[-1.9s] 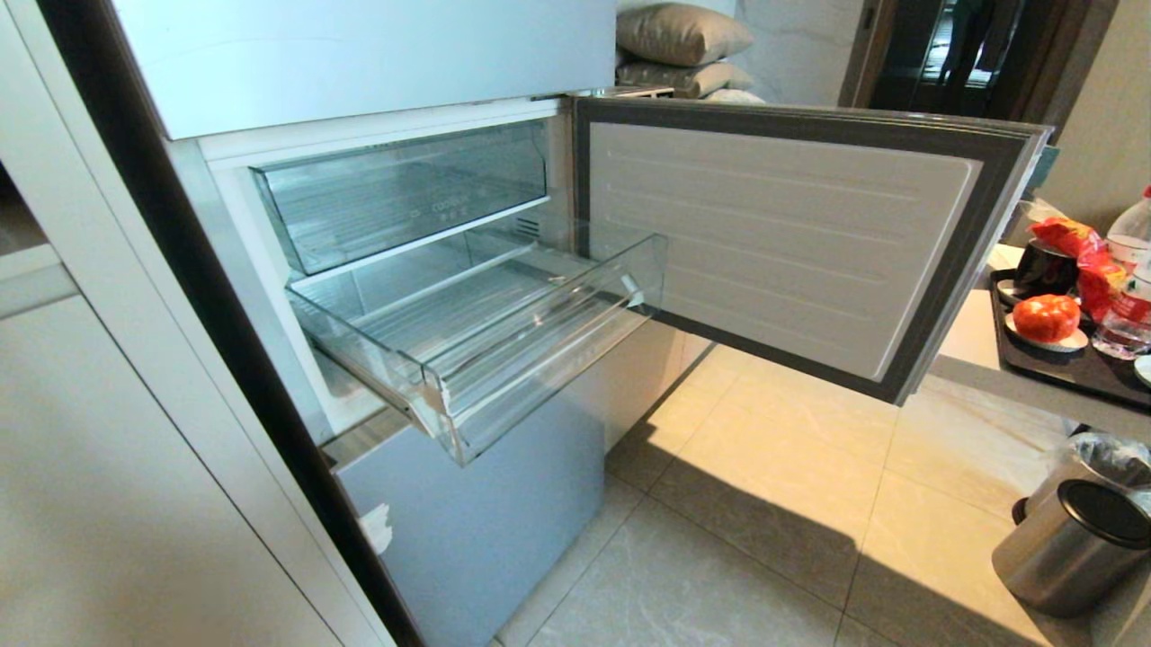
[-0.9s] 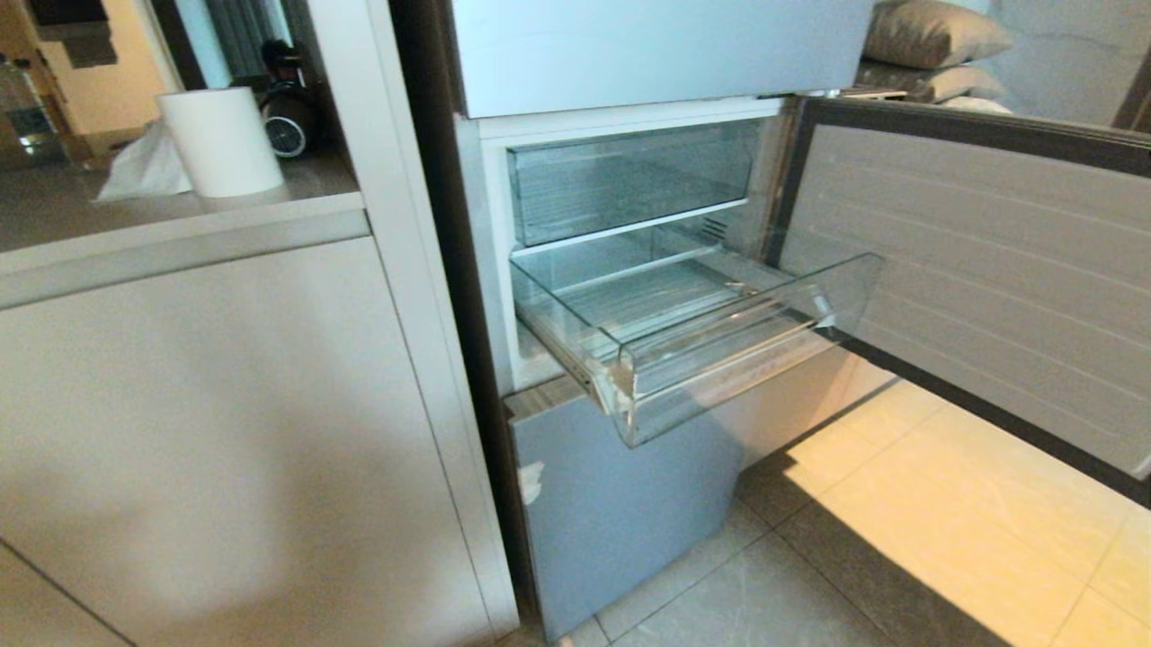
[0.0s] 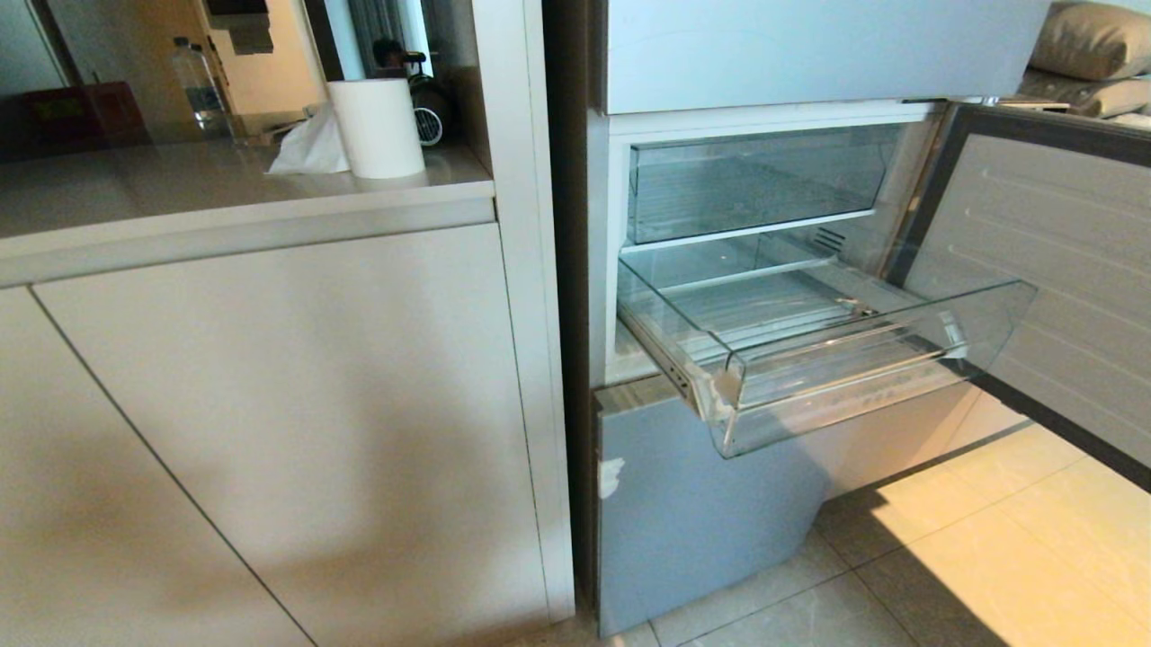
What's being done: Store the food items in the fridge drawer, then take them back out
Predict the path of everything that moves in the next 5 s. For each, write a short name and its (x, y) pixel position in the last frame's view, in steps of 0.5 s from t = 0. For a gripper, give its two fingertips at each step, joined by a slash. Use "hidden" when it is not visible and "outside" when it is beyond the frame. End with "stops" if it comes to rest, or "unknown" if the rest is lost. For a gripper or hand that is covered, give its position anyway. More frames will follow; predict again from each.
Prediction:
red apple: hidden (1072, 327) (934, 262) (846, 250) (813, 273) (815, 295) (834, 313) (852, 331) stops
robot's right gripper: outside (1100, 345)/outside (897, 211)/(950, 220) (816, 231)/(859, 237) (792, 244)/(833, 249) (786, 241)/(842, 249) (815, 207)/(858, 213) (907, 242)/(909, 243) outside outside outside

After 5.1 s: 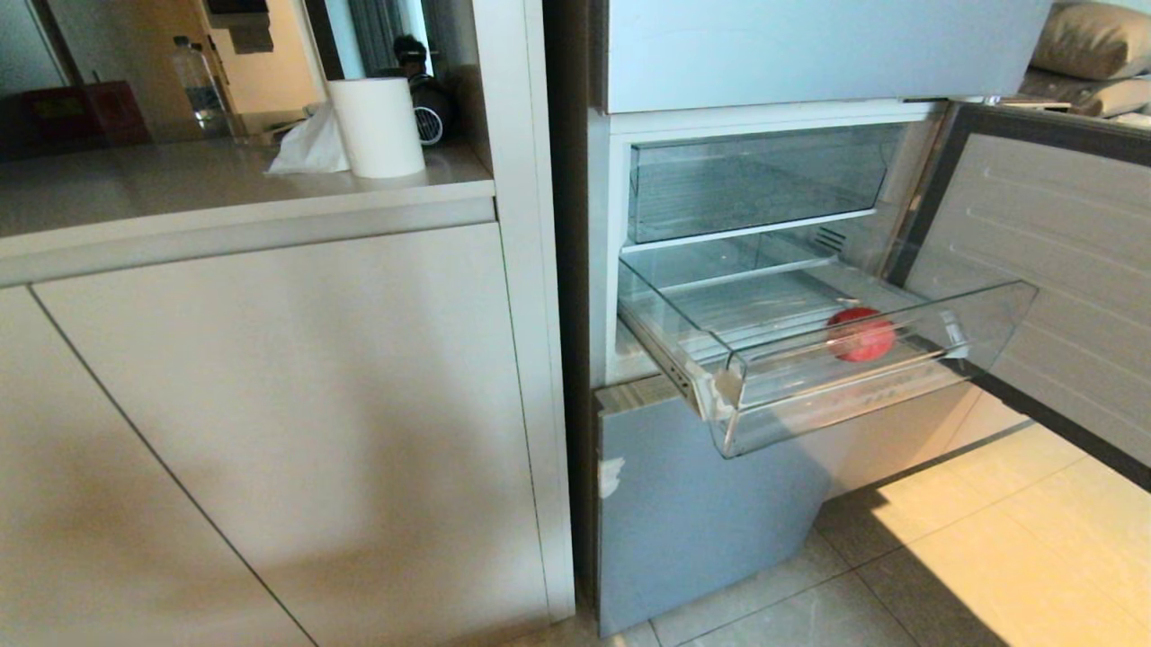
red apple: (860, 334) (784, 323) (660, 308) (615, 307) stops
clear plastic fridge drawer: (806, 334) (726, 327) (595, 321) (549, 322) stops
fridge door with dark seal: (1079, 288) (1026, 276) (921, 256) (872, 248) stops
robot's right gripper: outside outside outside outside/(857, 479) outside outside outside outside outside (1126, 297)/outside (1112, 315)/outside

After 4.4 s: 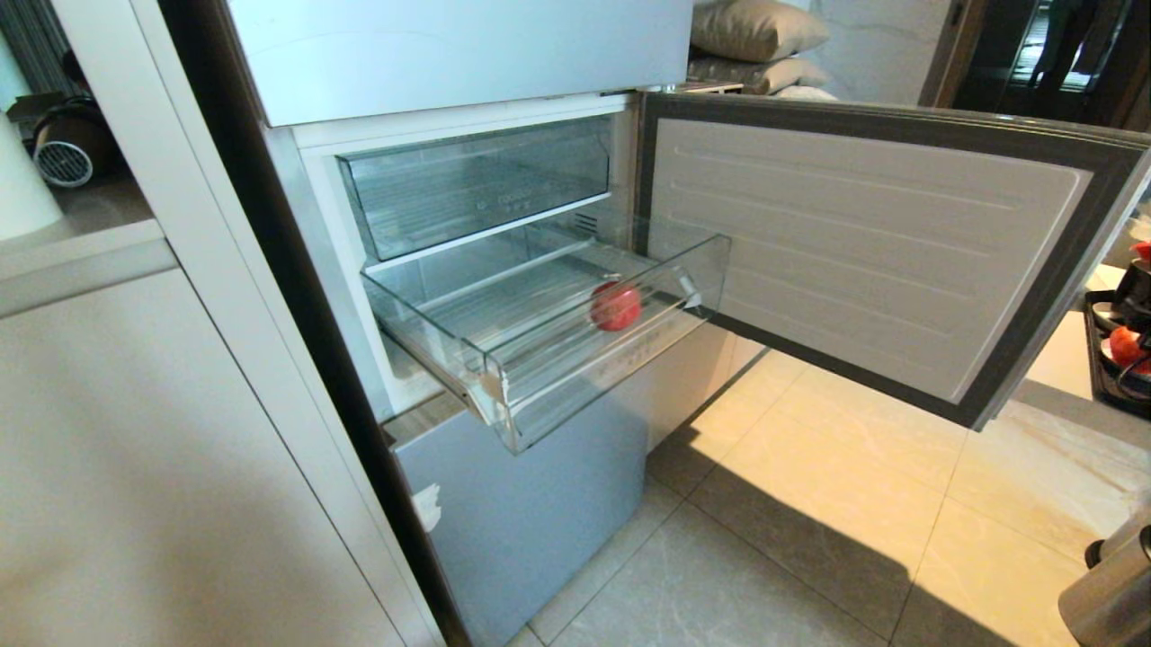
red apple: (615, 307) (615, 307) (615, 307) (615, 307) (615, 307) (615, 307) (615, 307) (615, 307) (615, 307) (649, 309) (797, 323)
clear plastic fridge drawer: (549, 322) (549, 322) (549, 322) (549, 322) (549, 322) (549, 322) (549, 322) (549, 322) (549, 322) (582, 322) (739, 327)
fridge door with dark seal: (872, 248) (872, 248) (872, 248) (872, 248) (872, 248) (872, 248) (872, 248) (872, 248) (872, 248) (913, 253) (1041, 277)
robot's right gripper: (1130, 296)/outside (1115, 310)/outside (1118, 324)/outside (1137, 308)/outside outside outside (1123, 626)/outside outside outside stops

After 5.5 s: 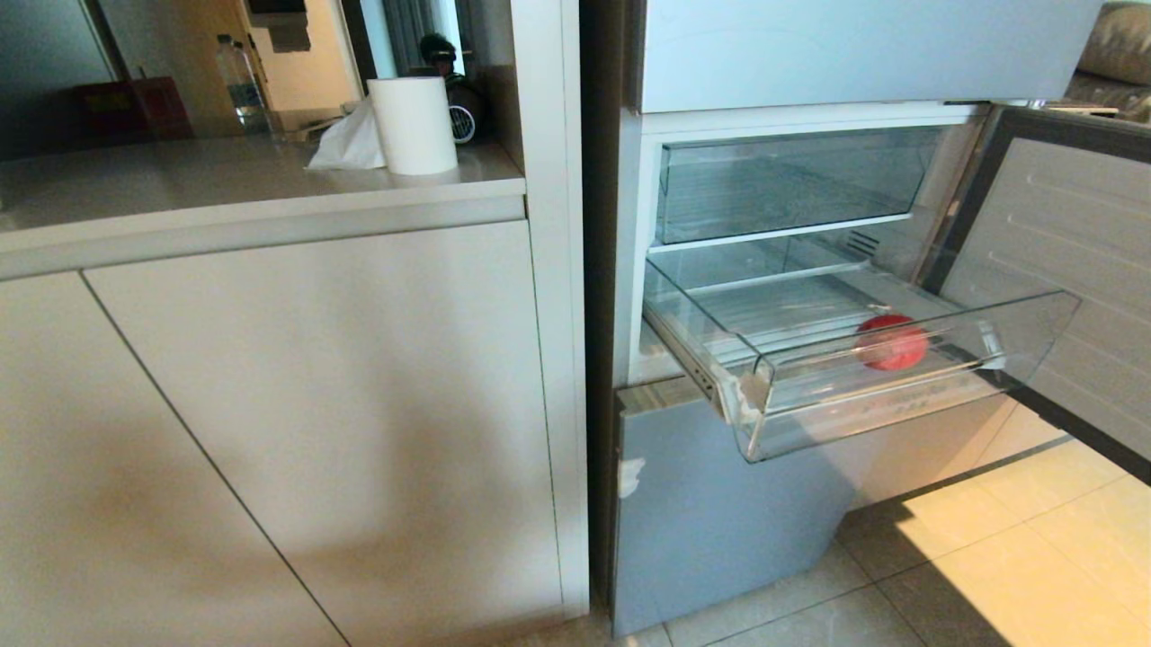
orange-red tomato: hidden hidden (1097, 356) (908, 276) (803, 274) (780, 292) (776, 307) (777, 322) stops
robot's right gripper: outside outside (1047, 328)/(1112, 331) (859, 241)/(908, 245) (768, 259)/(808, 261) (749, 281)/(786, 282) (743, 282)/(793, 285) (776, 249)/(815, 252) (881, 308)/(883, 308) (959, 408)/(961, 408) (864, 417)/(866, 417)

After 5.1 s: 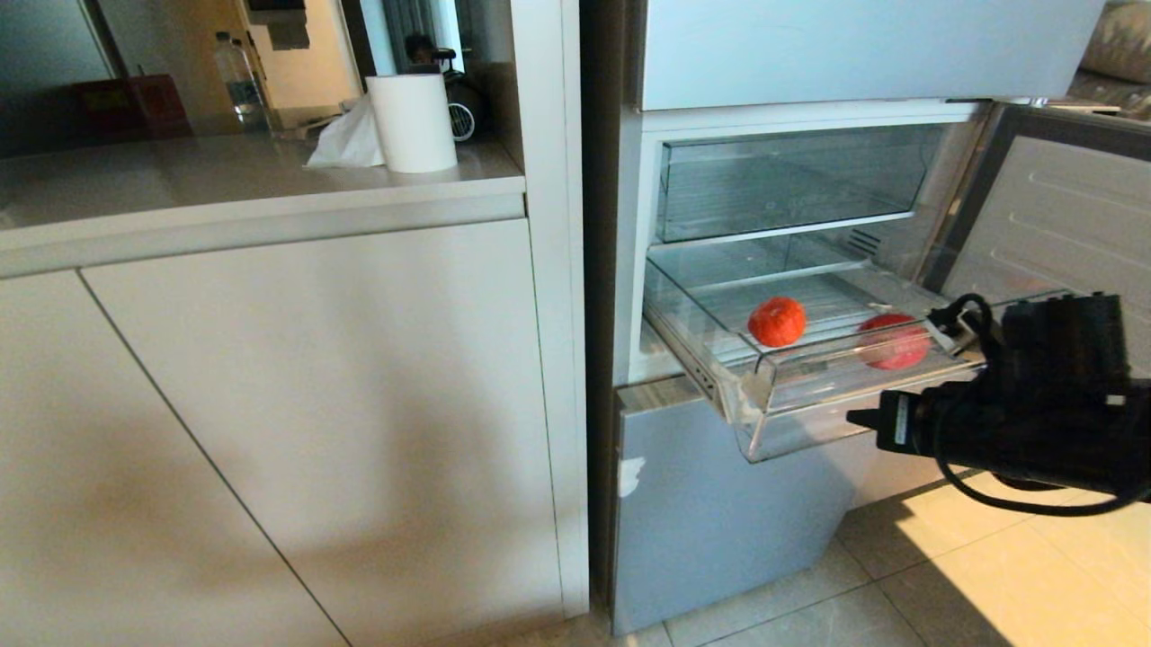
red apple: (892, 341) (814, 293) (760, 255) (754, 246) (754, 246) (754, 246) (754, 246) (706, 245) (603, 243) (552, 243) (550, 243)
orange-red tomato: (777, 322) (727, 283) (689, 260) (674, 259) (674, 259) (674, 259) (674, 259) (629, 260) (533, 262) (484, 264) (482, 264)
clear plastic fridge drawer: (834, 341) (795, 302) (772, 278) (770, 275) (770, 275) (770, 275) (770, 275) (717, 275) (605, 275) (551, 275) (549, 275)
fridge door with dark seal: (1092, 289) (1092, 289) (1092, 289) (1092, 289) (1092, 289) (1092, 289) (1092, 289) (1055, 282) (978, 267) (932, 257) (930, 257)
robot's right gripper: (850, 411)/(852, 411) (791, 326)/(792, 326) (792, 359)/(794, 360) (871, 363)/(872, 364) (1062, 439)/(1064, 439) (1149, 544)/outside outside outside outside outside outside

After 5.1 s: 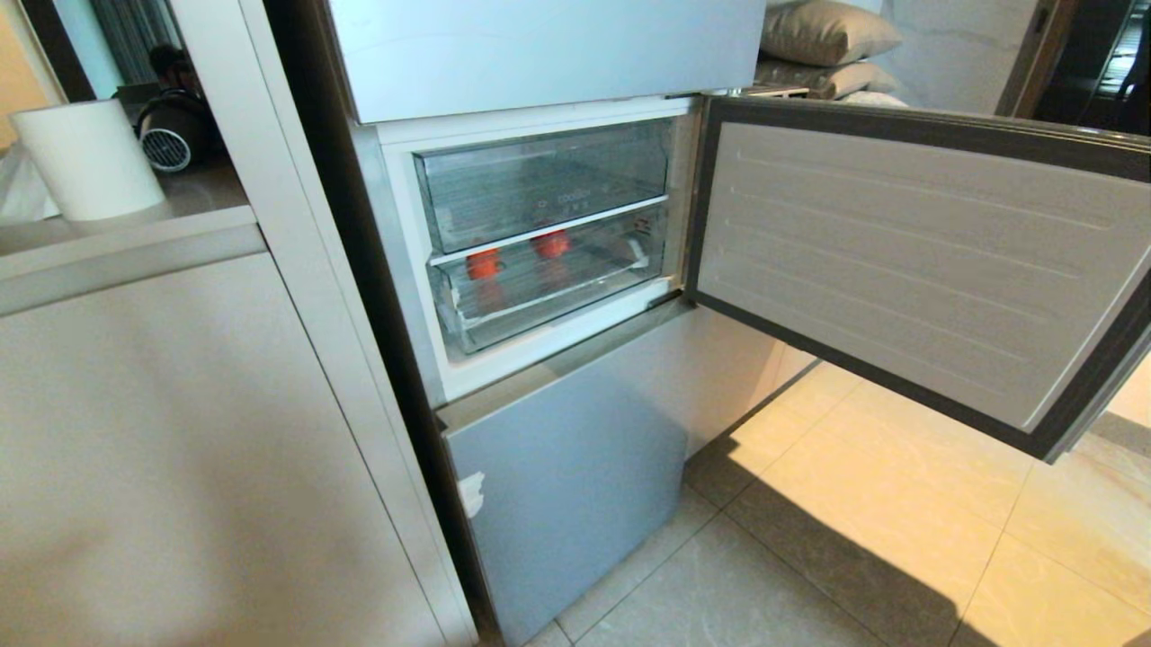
fridge door with dark seal: (930, 257) (930, 257) (930, 257) (930, 257) (930, 257) (927, 265) (924, 274) (918, 283) (909, 292) (875, 301) (822, 309)
robot's right gripper: outside outside outside outside outside outside outside outside outside (965, 245)/(966, 246) (789, 226)/(790, 227)

